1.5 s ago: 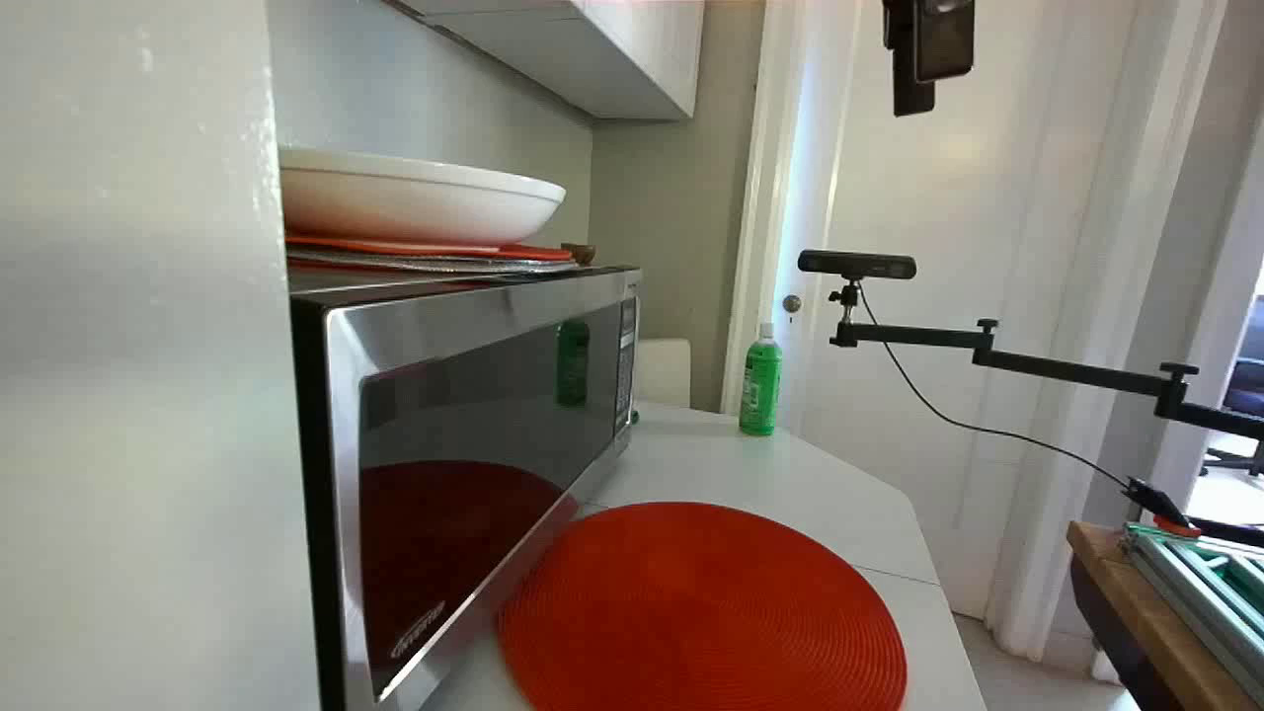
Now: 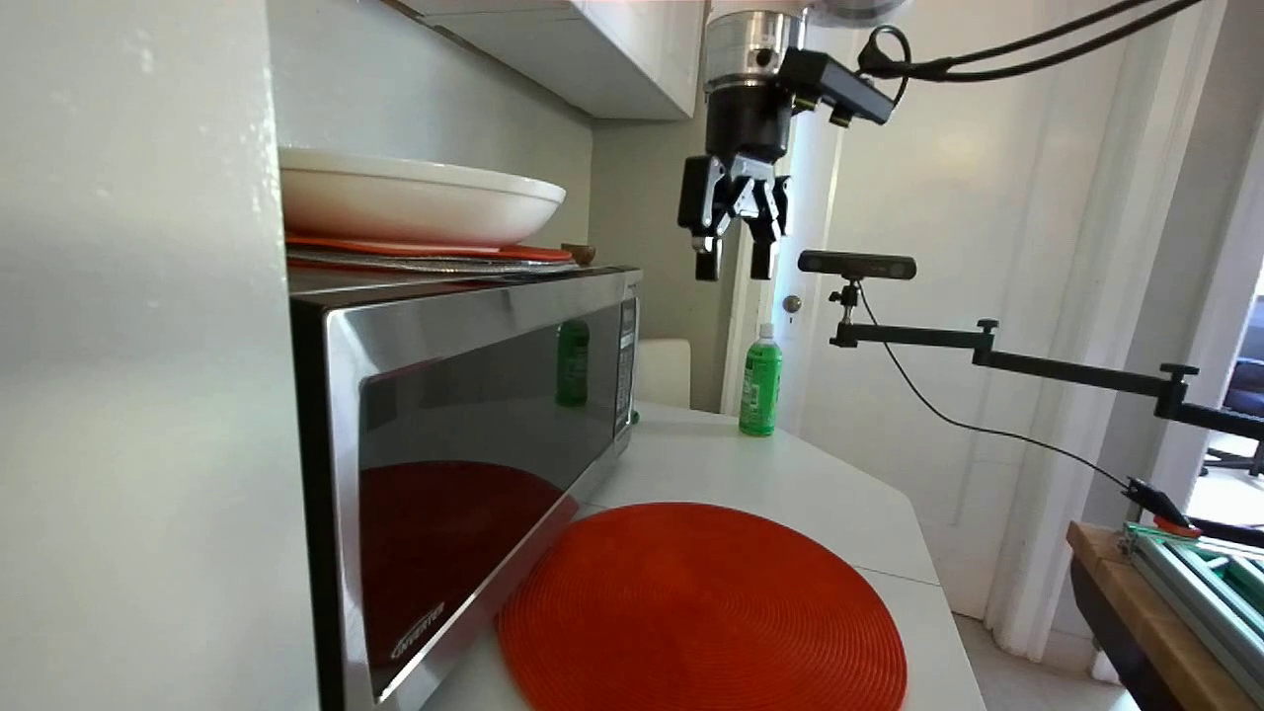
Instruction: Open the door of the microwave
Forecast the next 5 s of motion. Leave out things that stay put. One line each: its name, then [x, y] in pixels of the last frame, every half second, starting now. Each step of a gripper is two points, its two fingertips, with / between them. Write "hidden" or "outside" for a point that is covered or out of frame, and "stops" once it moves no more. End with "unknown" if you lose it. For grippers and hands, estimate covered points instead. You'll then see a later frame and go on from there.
gripper: [759, 278]/[710, 281] [733, 346]/[685, 363] [716, 323]/[673, 343] [719, 339]/[685, 368] [716, 374]/[689, 405] [724, 385]/[695, 412] [725, 402]/[694, 428] [723, 416]/[692, 443] [700, 426]/[669, 447] [668, 441]/[647, 455] [645, 428]/[643, 429]

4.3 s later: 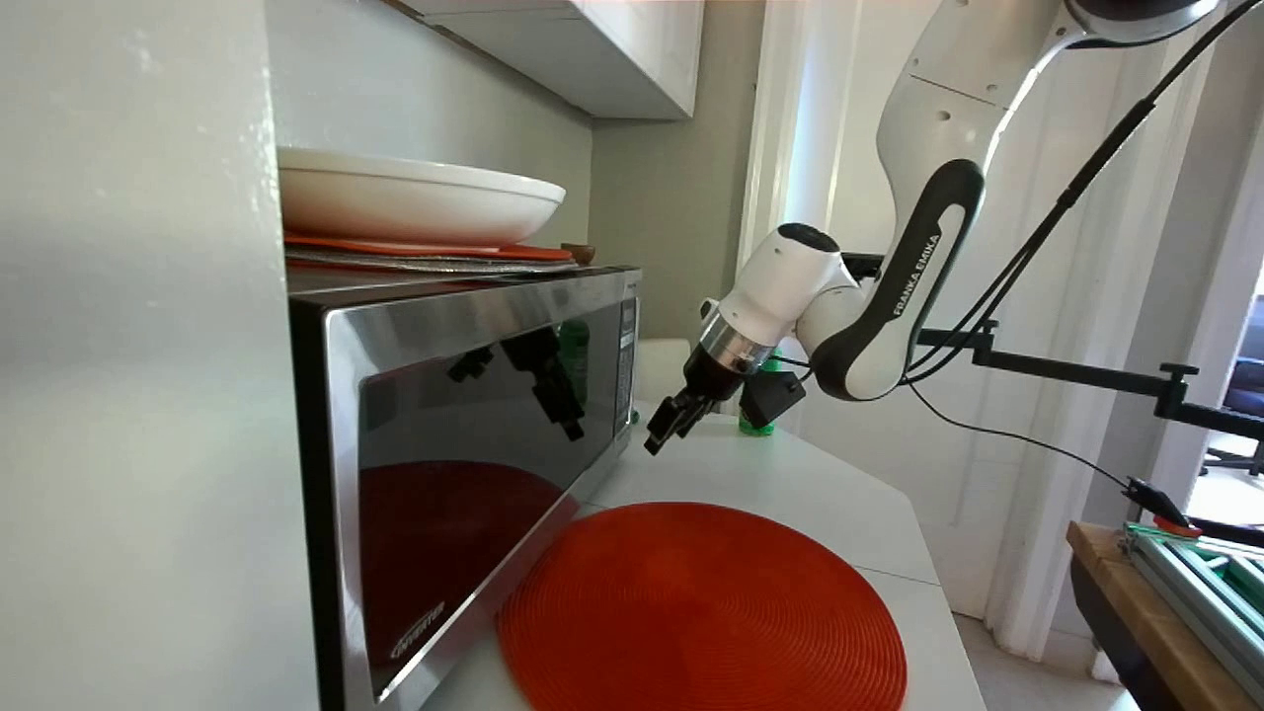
gripper: [678, 434]/[651, 452] [652, 431]/[643, 437] [641, 448]/[641, 448] [642, 451]/[642, 451] [634, 450]/[634, 450] [628, 449]/[628, 449] [624, 449]/[624, 449] [621, 448]/[621, 448] [624, 446]/[624, 446] [680, 454]/[680, 454] [729, 464]/[729, 464]

